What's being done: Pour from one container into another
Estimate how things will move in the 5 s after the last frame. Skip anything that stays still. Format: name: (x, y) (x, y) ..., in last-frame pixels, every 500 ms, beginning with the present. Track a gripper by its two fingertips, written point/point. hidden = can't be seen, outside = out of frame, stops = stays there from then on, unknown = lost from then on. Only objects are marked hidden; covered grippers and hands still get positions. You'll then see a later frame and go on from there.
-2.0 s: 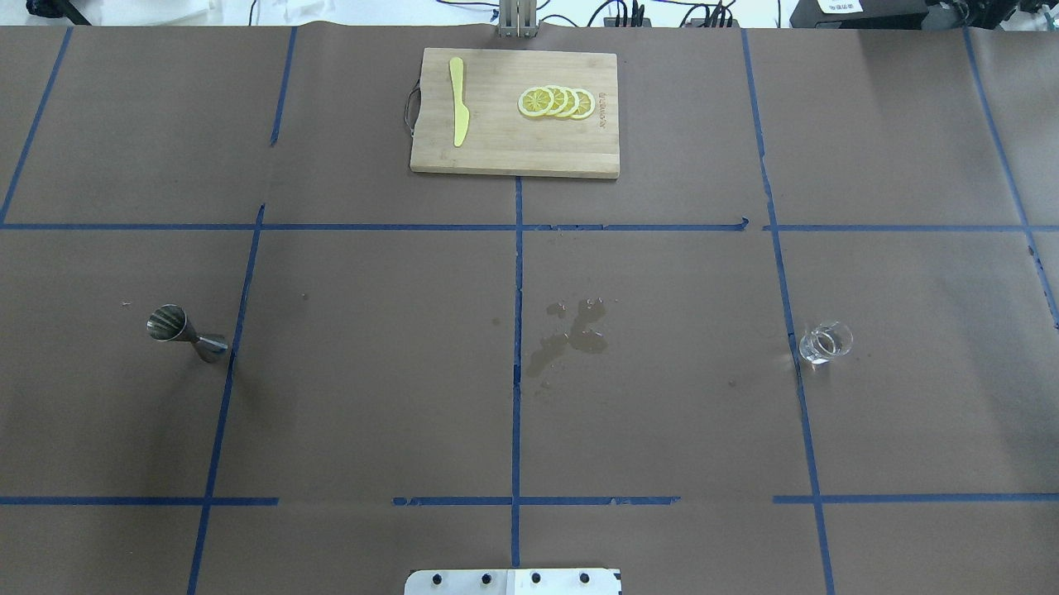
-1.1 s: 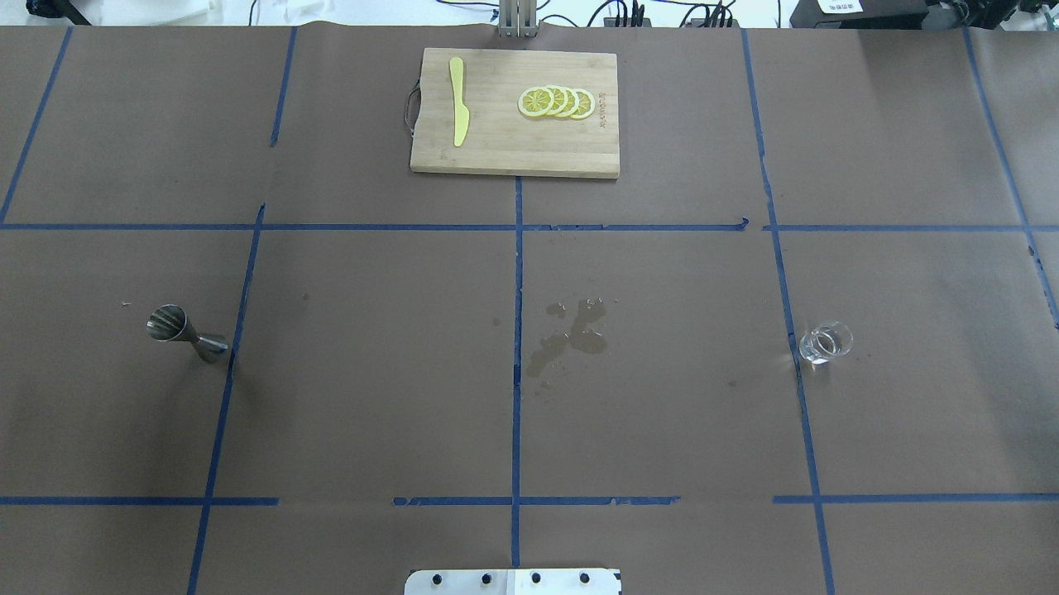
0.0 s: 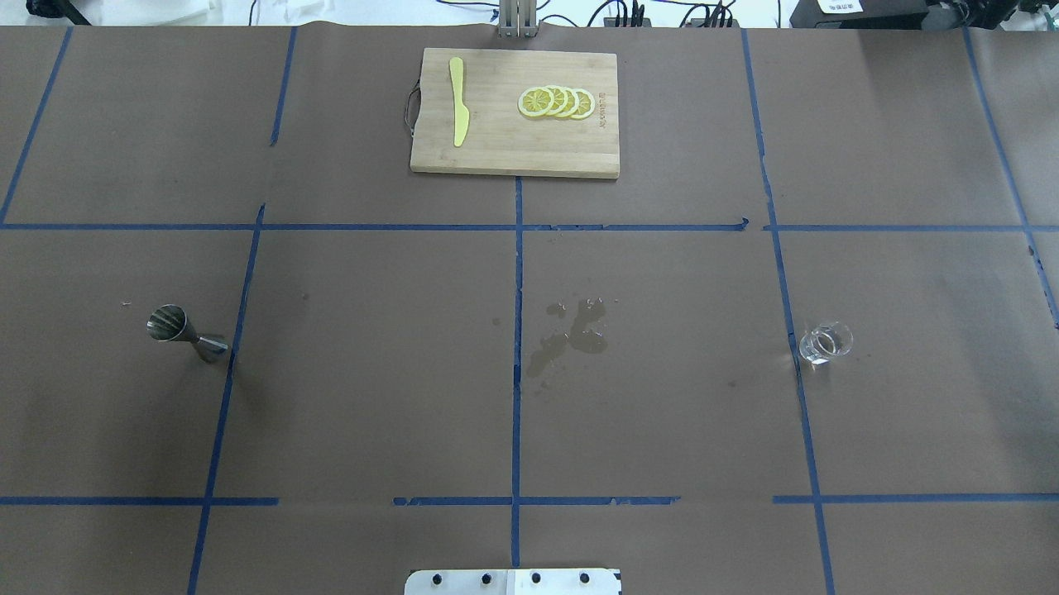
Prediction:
robot's left gripper: outside outside outside outside outside outside (63, 250)/(114, 261) (103, 311)/(161, 323) (124, 361)/(187, 366) (130, 371)/(191, 372) (126, 371)/(189, 373)

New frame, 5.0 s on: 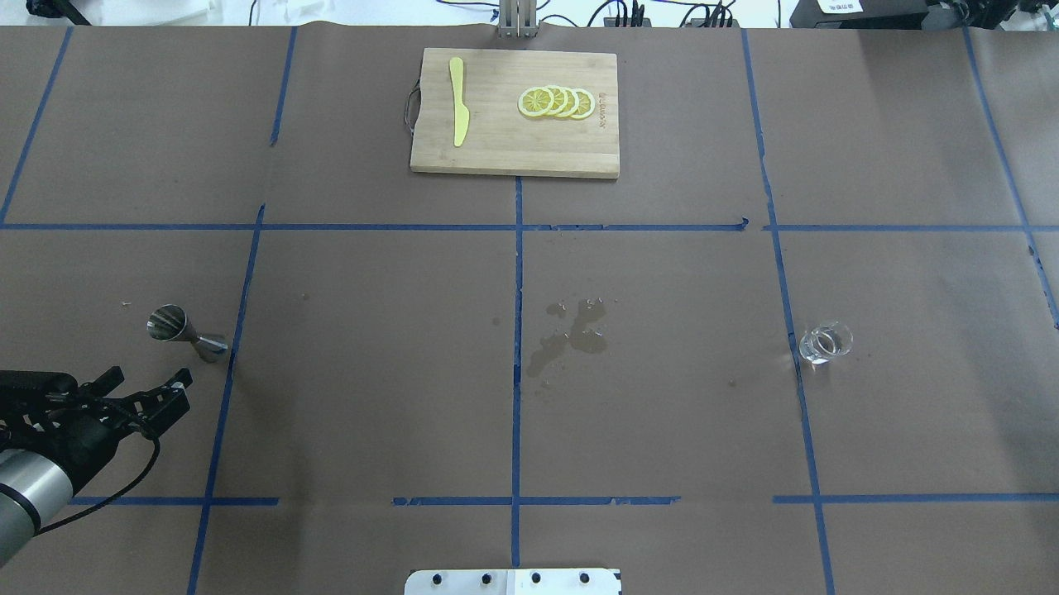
steel jigger: (187, 334) (187, 334) (187, 334) (187, 334) (187, 334) (187, 334) (187, 334) (187, 334) (187, 334) (186, 332) (180, 309)
robot's left gripper: (126, 371)/(189, 373) (130, 359)/(194, 361) (145, 356)/(210, 359) (154, 352)/(219, 356) (173, 348)/(237, 353) (168, 335)/(232, 338) (176, 320)/(240, 321) (173, 314)/(235, 314) (174, 314)/(230, 315) (187, 307)/(222, 309) (197, 302)/(210, 303)

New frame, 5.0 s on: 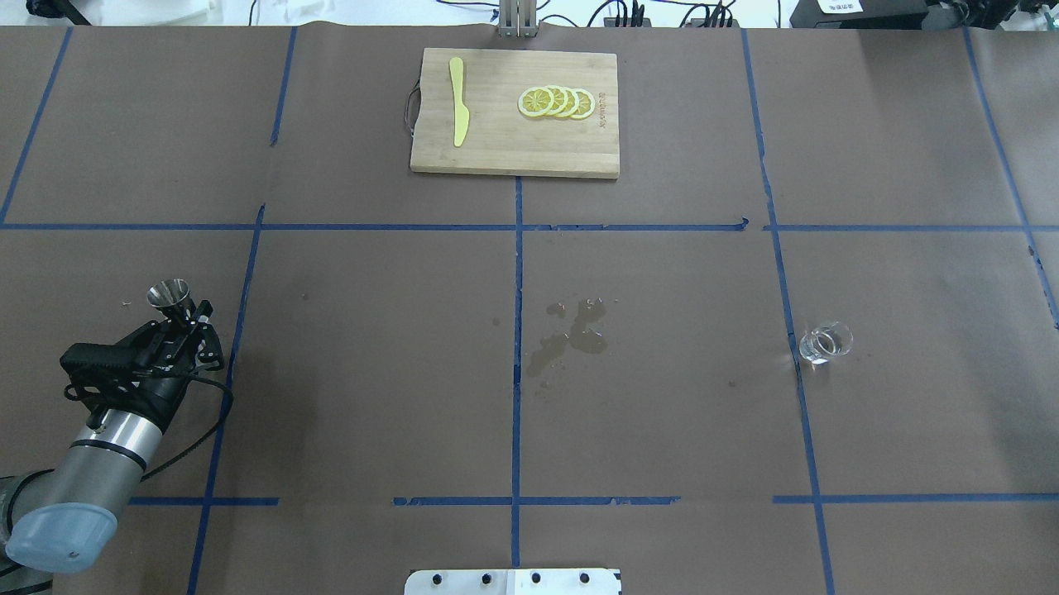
steel jigger: (180, 309) (182, 302) (166, 287) (165, 287) (210, 292) (260, 283) (288, 275) (293, 269) (292, 264) stops
robot's left gripper: (197, 302)/(210, 303) (198, 286)/(212, 288) (186, 273)/(199, 276) (191, 277)/(203, 282) (248, 272)/(260, 278) (304, 259)/(317, 266) (319, 254)/(332, 261) (318, 246)/(332, 252) stops
robot's right gripper: outside outside outside outside (1029, 169)/outside (963, 174)/(1017, 154) (915, 217)/(964, 202) (866, 254)/(921, 242) (824, 309)/(886, 297) (820, 352)/(883, 343) (817, 362)/(879, 355)

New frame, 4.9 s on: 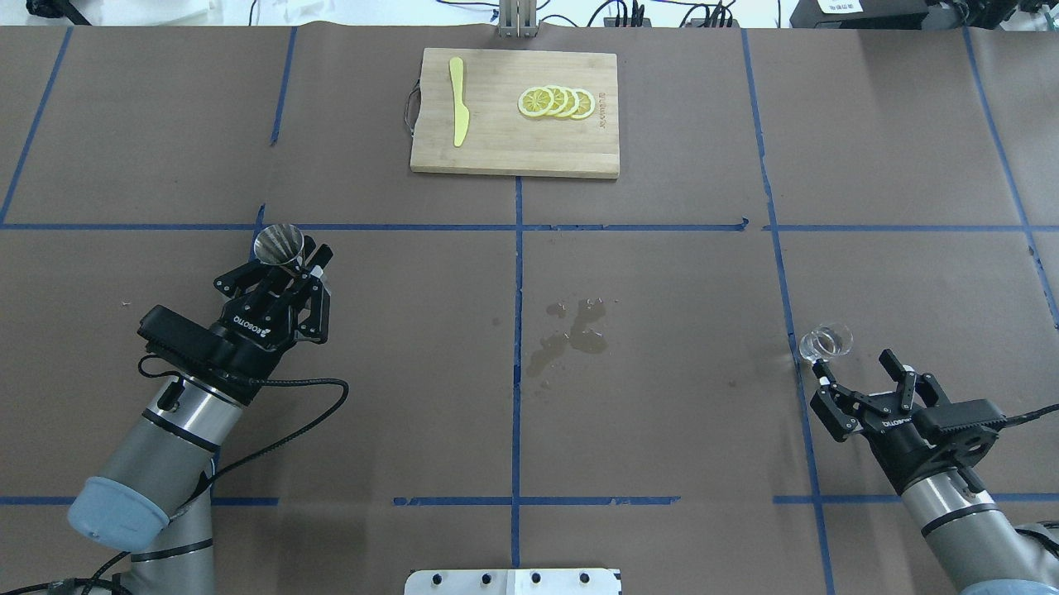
robot's right gripper: (818, 360)/(880, 352) (812, 367)/(873, 360) (791, 371)/(851, 364) (789, 362)/(849, 356) (795, 351)/(856, 346) (789, 346)/(849, 342) (790, 343)/(850, 339) (791, 343)/(851, 340) (790, 342)/(846, 338) (800, 336)/(838, 333) (809, 323)/(841, 321)

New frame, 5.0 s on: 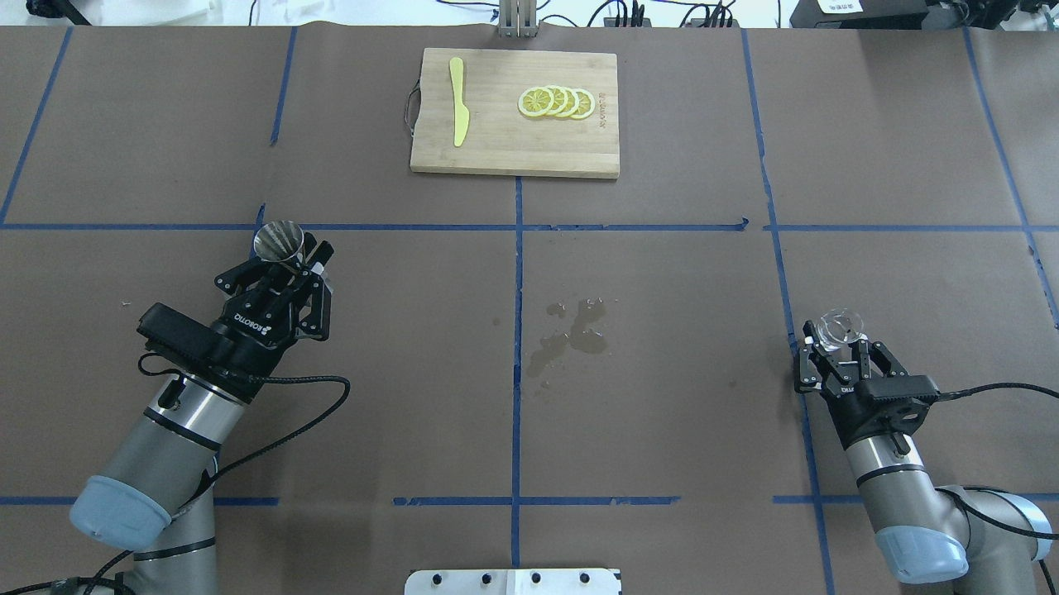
steel jigger: (290, 256) (298, 260) (315, 263) (352, 265) (384, 256) (428, 250) (467, 257) (497, 268) (515, 282) (527, 299) (539, 316)
small clear glass cup: (839, 329) (818, 314) (785, 302) (736, 294) (693, 288) (645, 293) (615, 298) (603, 297) (600, 292) (598, 285) (596, 278)
robot's left gripper: (316, 235)/(330, 242) (317, 239)/(331, 245) (334, 245)/(347, 252) (368, 248)/(381, 255) (401, 243)/(413, 251) (445, 240)/(456, 249) (485, 249)/(495, 259) (516, 264)/(526, 275) (538, 289)/(547, 300) (551, 309)/(560, 321) (556, 311)/(565, 323)
robot's right gripper: (809, 323)/(841, 321) (799, 303)/(833, 301) (756, 292)/(790, 290) (709, 285)/(745, 281) (669, 276)/(708, 271) (612, 285)/(655, 277) (586, 290)/(631, 278) (576, 287)/(621, 274) (575, 284)/(620, 270) (576, 274)/(620, 257) (576, 273)/(619, 254)

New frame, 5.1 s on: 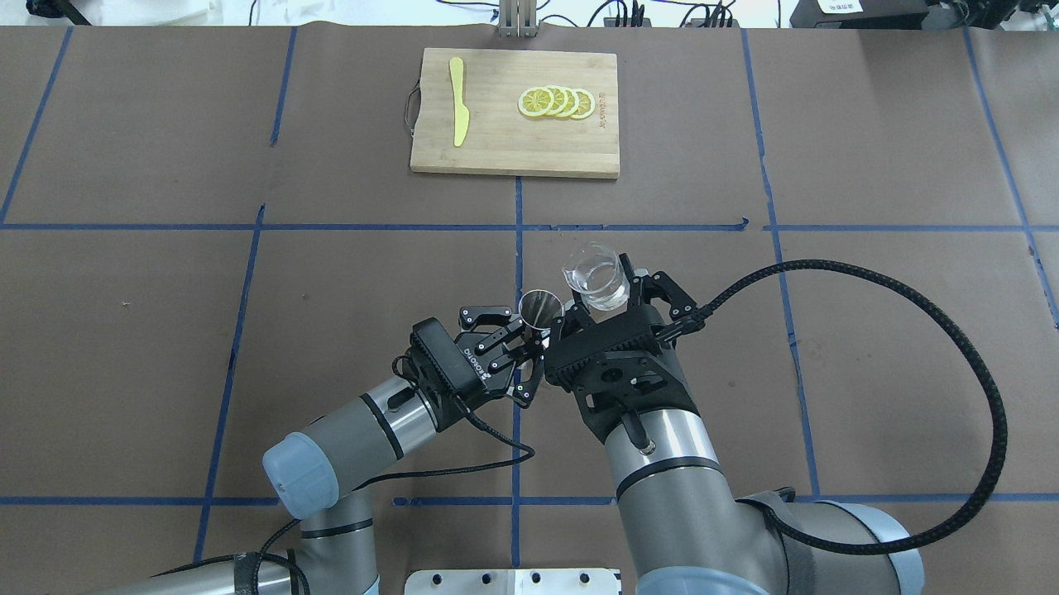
robot's left gripper: (557, 311)/(566, 323) (562, 310)/(572, 322) (566, 309)/(575, 321) (566, 310)/(576, 321) (566, 313)/(575, 324) (567, 315)/(576, 326) (567, 315)/(576, 327) (567, 316)/(576, 327) (571, 318)/(580, 330) stops
robot's right gripper: (578, 274)/(621, 254) (584, 280)/(626, 259) (580, 283)/(621, 260) (580, 285)/(619, 260) (582, 286)/(619, 260) (586, 286)/(622, 258) (597, 286)/(631, 257) stops

